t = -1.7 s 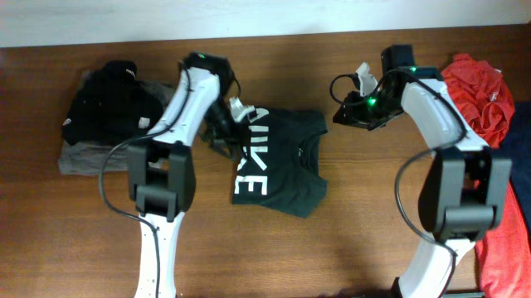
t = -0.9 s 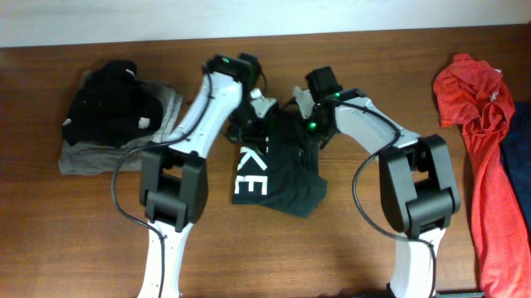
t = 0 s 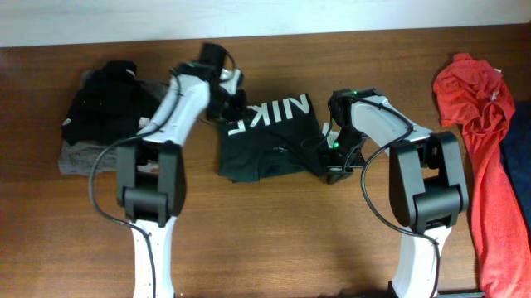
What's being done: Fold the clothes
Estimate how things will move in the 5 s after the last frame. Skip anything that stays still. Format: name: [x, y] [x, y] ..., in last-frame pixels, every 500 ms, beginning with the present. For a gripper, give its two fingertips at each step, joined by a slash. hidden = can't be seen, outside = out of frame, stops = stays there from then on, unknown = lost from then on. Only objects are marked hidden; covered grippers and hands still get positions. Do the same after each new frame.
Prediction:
dark Nike T-shirt: [272, 139] [274, 139] [280, 140] [288, 143] [259, 99] [173, 31] [118, 42] [112, 72] [106, 102] [112, 107] [110, 107]
robot's left gripper: [241, 116]/[249, 115] [199, 125]/[229, 116] [229, 155]/[249, 139] [276, 160]/[281, 157] [245, 138]/[248, 136] outside [116, 88]/[119, 86] [88, 151]/[105, 130] [57, 100]/[57, 100] [130, 144]/[130, 144] [84, 114]/[84, 114]
robot's right gripper: [329, 182]/[329, 182] [306, 125]/[306, 125] [304, 143]/[304, 143] [305, 145]/[305, 145] [331, 130]/[331, 130] [341, 132]/[341, 132] [341, 133]/[341, 133] [342, 134]/[342, 134] stops

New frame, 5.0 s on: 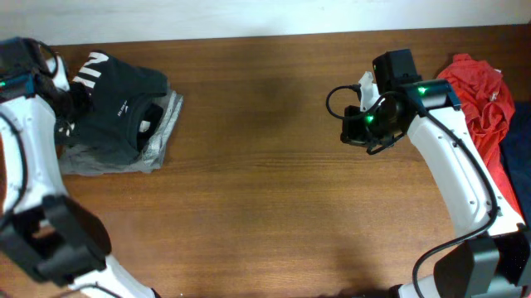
robot's left gripper: [84, 114]/[84, 114] [89, 134]/[103, 127] [62, 107]/[125, 118] [68, 111]/[128, 119] [68, 111]/[128, 119] [68, 111]/[129, 119] [68, 112]/[129, 119] [68, 112]/[129, 119] [64, 90]/[126, 100] [140, 131]/[188, 149] [142, 180]/[190, 191]
robot's right gripper: [342, 138]/[343, 138] [343, 135]/[343, 135] [377, 128]/[396, 122] [369, 162]/[416, 145] [393, 134]/[452, 118] [371, 185]/[416, 177] [363, 189]/[405, 181] stops

